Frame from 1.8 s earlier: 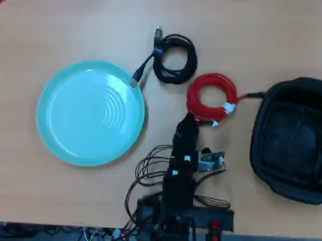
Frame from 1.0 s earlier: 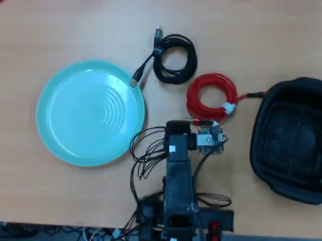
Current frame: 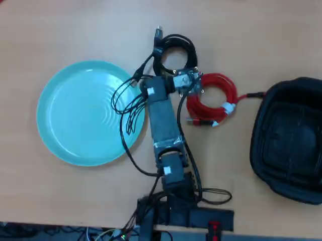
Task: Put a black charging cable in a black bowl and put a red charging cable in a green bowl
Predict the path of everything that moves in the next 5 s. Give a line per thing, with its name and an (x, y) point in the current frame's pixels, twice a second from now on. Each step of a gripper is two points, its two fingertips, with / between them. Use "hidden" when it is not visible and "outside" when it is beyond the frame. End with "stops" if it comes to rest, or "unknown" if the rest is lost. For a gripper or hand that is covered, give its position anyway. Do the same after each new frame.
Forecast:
black charging cable: (171, 59) (171, 59) (171, 59) (171, 59) (167, 60) (163, 61) (160, 64) (157, 66) (156, 61) (193, 66) (247, 86)
black robot gripper: (158, 85)/(162, 100) (169, 72)/(171, 91) (169, 67)/(171, 88) (169, 67)/(171, 88) (165, 68)/(167, 87) (165, 73)/(166, 83) (164, 76)/(165, 84) (163, 78)/(164, 85) (164, 73)/(165, 80) (197, 80)/(196, 87) (242, 104)/(238, 109)

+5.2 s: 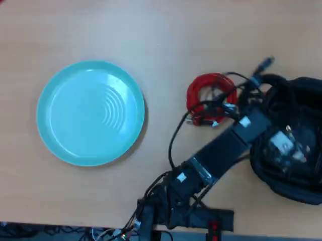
black charging cable: (267, 97) (292, 126) (291, 128) (297, 137) (295, 138) (294, 140) stops
black robot gripper: (257, 116)/(252, 120) (282, 149)/(275, 151) (294, 149)/(287, 151) (301, 151)/(283, 158) (271, 124)/(257, 134) (242, 96)/(232, 111) (222, 85)/(214, 103) (214, 99)/(208, 116) (203, 104)/(199, 123) (200, 105)/(196, 124) (191, 106)/(190, 120)

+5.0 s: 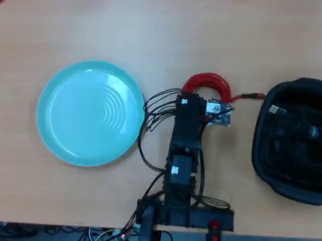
red charging cable: (209, 98) (199, 96) (177, 91) (162, 95) (134, 90) (106, 84) (82, 80) (75, 81) (74, 82) (77, 88) (81, 90)
black robot gripper: (191, 106)/(190, 120) (187, 107)/(187, 114) (170, 107)/(171, 114) (159, 110)/(161, 117) (133, 105)/(136, 111) (108, 99)/(111, 104) (86, 95)/(89, 99) (78, 94)/(82, 99) (77, 97)/(81, 101) (77, 97)/(83, 102) (80, 92)/(84, 98)

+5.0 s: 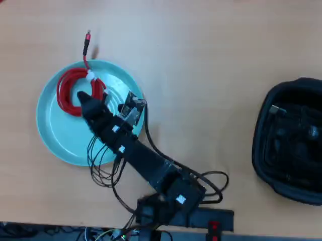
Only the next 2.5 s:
black robot gripper: (80, 92)/(84, 98) (114, 81)/(116, 85) (170, 98)/(171, 101) (177, 109)/(177, 112) (181, 109)/(181, 111) (181, 110)/(181, 113)

